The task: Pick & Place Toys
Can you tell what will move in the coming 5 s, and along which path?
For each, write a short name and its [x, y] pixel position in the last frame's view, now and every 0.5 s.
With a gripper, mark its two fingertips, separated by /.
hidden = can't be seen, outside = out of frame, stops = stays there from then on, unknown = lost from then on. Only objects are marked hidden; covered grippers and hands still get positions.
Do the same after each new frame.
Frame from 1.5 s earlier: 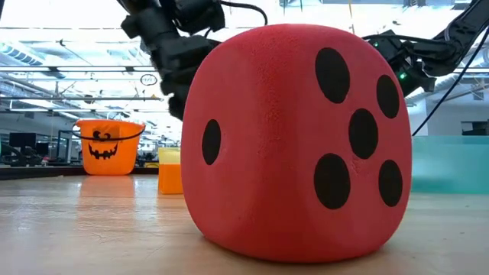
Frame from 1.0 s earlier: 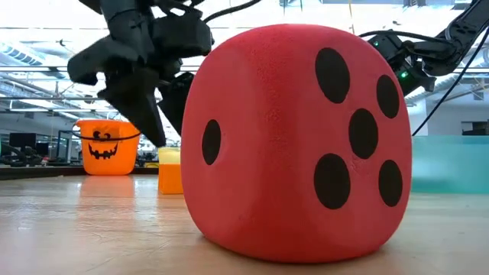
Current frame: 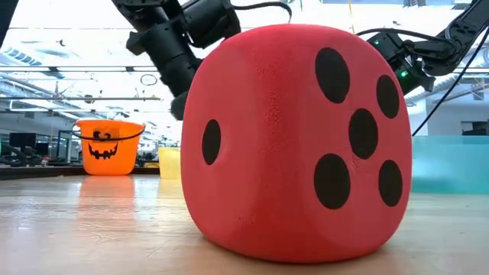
robot's left gripper: [238, 143]/[238, 143] [274, 90]/[274, 90] [272, 105]/[272, 105] [274, 109]/[281, 108] [261, 80]/[274, 75] [195, 66]/[201, 50] [4, 63]/[6, 47] outside [1, 132]/outside [0, 146]/[19, 150] [5, 154]/[7, 148]
robot's right gripper: [324, 131]/[337, 129] [319, 123]/[331, 123] [318, 118]/[330, 119] stops

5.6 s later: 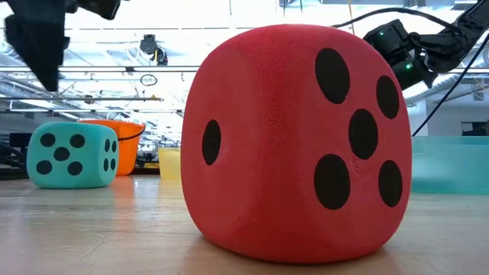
teal foam die: [73, 155] [73, 155] [77, 150] [90, 155] [106, 145] [156, 107] [186, 105] hidden hidden hidden hidden
robot's left gripper: [44, 77]/[46, 47] [66, 108]/[48, 129] [79, 119]/[62, 148] [92, 121]/[87, 134] [100, 121]/[98, 128] [145, 72]/[147, 74] [200, 96]/[201, 98] [197, 138]/[197, 141] [193, 114]/[197, 129] [195, 91]/[211, 71] [235, 33]/outside
robot's right gripper: [316, 118]/[327, 120] [316, 118]/[327, 120] [316, 118]/[327, 120] [316, 118]/[327, 120] [316, 118]/[327, 120] [316, 118]/[327, 120] [316, 118]/[327, 120] [316, 117]/[326, 119] [316, 117]/[326, 119] [316, 117]/[326, 119] [321, 126]/[331, 128]

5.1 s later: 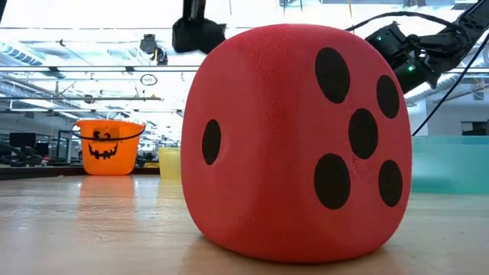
red foam die: [296, 144] [296, 144] [309, 143] [301, 125] [279, 96] [257, 66] [250, 112] [234, 148] [233, 158] stops
robot's left gripper: [235, 40]/outside [251, 93]/outside [258, 95]/outside [273, 97]/[297, 44] [289, 78]/[302, 47] [251, 33]/[254, 27] [249, 78]/[251, 78] [238, 130]/[240, 132] [233, 99]/[243, 110] [203, 12]/outside [157, 20]/outside
robot's right gripper: [321, 128]/[331, 129] [313, 106]/[321, 110] [315, 92]/[322, 98] [315, 92]/[322, 98] [315, 92]/[322, 98] [314, 90]/[321, 96] [314, 91]/[321, 96] [315, 94]/[323, 97] [316, 94]/[323, 98] [315, 93]/[323, 97] [317, 78]/[324, 89]

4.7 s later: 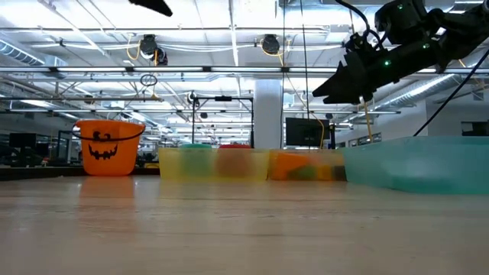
robot's left gripper: [174, 8]/outside [144, 39]/[142, 14] [128, 66]/[123, 43] [124, 73]/[110, 47] [126, 70]/[108, 43] stops
robot's right gripper: [315, 93]/[323, 99] [325, 67]/[331, 80] [351, 63]/[354, 78] [371, 49]/[363, 70] [384, 39]/[370, 63] [380, 50]/[366, 72] [389, 50]/[368, 71] [387, 54]/[367, 76] stops

